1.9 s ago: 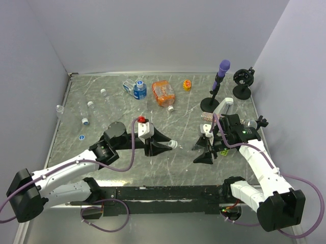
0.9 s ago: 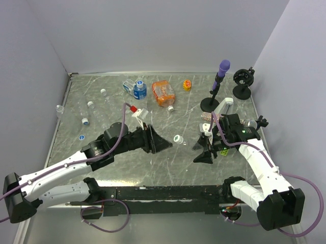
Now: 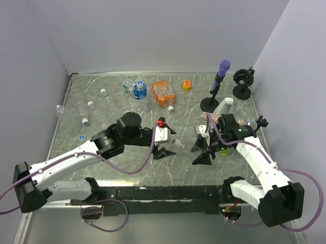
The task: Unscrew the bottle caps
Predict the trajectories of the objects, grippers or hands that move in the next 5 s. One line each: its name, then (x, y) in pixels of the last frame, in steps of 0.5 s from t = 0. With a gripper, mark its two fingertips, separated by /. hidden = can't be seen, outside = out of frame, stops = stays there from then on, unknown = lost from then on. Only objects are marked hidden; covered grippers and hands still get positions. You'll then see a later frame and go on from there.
clear plastic bottle: (192, 148) (192, 148) (191, 148) (190, 144) (189, 138) (189, 137) (190, 144) (191, 146) stops
white bottle cap: (176, 142) (176, 143) (176, 142) (174, 138) (174, 131) (174, 129) (174, 139) (174, 140) stops
robot's left gripper: (176, 134)/(176, 153) (176, 139)/(175, 151) (177, 143)/(177, 145) (174, 138)/(176, 140) (172, 131)/(175, 131) (162, 129)/(173, 132) (165, 135)/(168, 155) (171, 136)/(173, 149) (175, 139)/(175, 142) stops
robot's right gripper: (192, 163)/(190, 152) (192, 164)/(190, 152) (192, 163)/(190, 152) (191, 158)/(191, 148) (190, 152)/(192, 142) (191, 151)/(192, 141) (192, 159)/(191, 148) (192, 160)/(192, 149) (192, 160)/(192, 149) stops

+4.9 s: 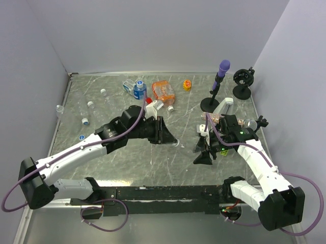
robot's left gripper: (174, 140)/(176, 141) (169, 142)/(181, 142) (149, 129)/(159, 142) (155, 132)/(161, 153) (161, 131)/(165, 153) (170, 128)/(172, 150) (174, 138)/(174, 149) (174, 143)/(174, 145) (173, 144)/(175, 145) (166, 140)/(177, 147) (162, 131)/(166, 154)

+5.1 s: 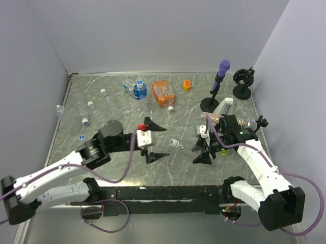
white bottle cap: (174, 143) (174, 143) (175, 144) (176, 142) (176, 143) (171, 148) (162, 180) (157, 181) (155, 181) (156, 181) hidden
robot's left gripper: (166, 131)/(169, 154) (175, 137)/(174, 150) (174, 143)/(174, 146) (177, 141)/(178, 142) (174, 140)/(177, 140) (172, 139)/(179, 140) (154, 133)/(166, 140) (145, 150)/(157, 154) (146, 176)/(154, 178) (154, 180)/(156, 180) (136, 163)/(136, 163)

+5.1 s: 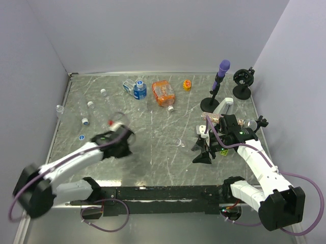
clear plastic bottle: (192, 147) (192, 147) (192, 147) (191, 147) (191, 148) (191, 148) (187, 149) (173, 153) (127, 136) (86, 135) (68, 137)
robot's left gripper: (128, 155)/(128, 155) (88, 141)/(88, 141) (87, 144)/(94, 137) (135, 133)/(144, 139) (170, 139)/(177, 152) (175, 136)/(180, 145) (179, 142)/(180, 144) (163, 143)/(166, 146) (115, 127)/(120, 126) (72, 126)/(77, 123) (51, 131)/(55, 127)
robot's right gripper: (193, 161)/(192, 150) (193, 161)/(192, 150) (193, 161)/(192, 150) (192, 162)/(191, 151) (192, 163)/(190, 152) (192, 163)/(190, 152) (192, 162)/(191, 151) (192, 162)/(191, 144) (194, 149)/(199, 132) stops

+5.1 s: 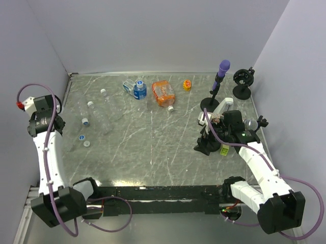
clear bottle with blue-and-white cap: (99, 118) (99, 118) (99, 118) (99, 118) (99, 118) (99, 118) (99, 118) (101, 115) (115, 104) (166, 130) (185, 122)
robot's left gripper: (50, 132)/(54, 128) (51, 130)/(55, 127) (49, 132)/(58, 123) (43, 130)/(58, 115) (72, 98)/(91, 88) (95, 118)/(113, 112) (94, 124)/(108, 117) (100, 124)/(107, 120) (119, 115)/(126, 113) (167, 146)/(172, 150) (186, 137)/(192, 140)
robot's right gripper: (194, 148)/(200, 133) (194, 149)/(200, 134) (194, 148)/(200, 134) (194, 148)/(200, 134) (194, 148)/(200, 134) (194, 149)/(200, 135) (194, 149)/(200, 136) (194, 149)/(200, 136) (193, 150)/(197, 135) (190, 137)/(189, 123) (184, 133)/(190, 125)

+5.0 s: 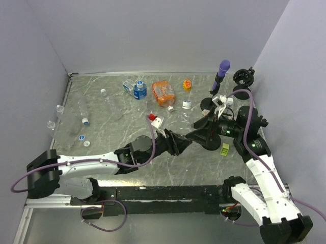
clear bottle with blue-and-white cap: (184, 122) (188, 125) (192, 127) (197, 134) (197, 144) (198, 150) (198, 152) (198, 153) (197, 149) (196, 146) (196, 143)
robot's left gripper: (186, 137)/(191, 140) (190, 139)/(196, 142) (183, 136)/(195, 143) (170, 139)/(181, 148) (168, 135)/(178, 150) (181, 140)/(185, 160) (190, 144)/(191, 153) (191, 150)/(192, 154) (185, 145)/(187, 148) (184, 140)/(187, 138) (169, 141)/(183, 134)
robot's right gripper: (185, 134)/(191, 125) (178, 129)/(182, 126) (182, 136)/(186, 129) (189, 147)/(190, 136) (193, 160)/(192, 148) (193, 167)/(190, 154) (193, 169)/(191, 156) (194, 170)/(191, 156) (192, 164)/(191, 151) (191, 157)/(192, 145) (192, 158)/(193, 146)

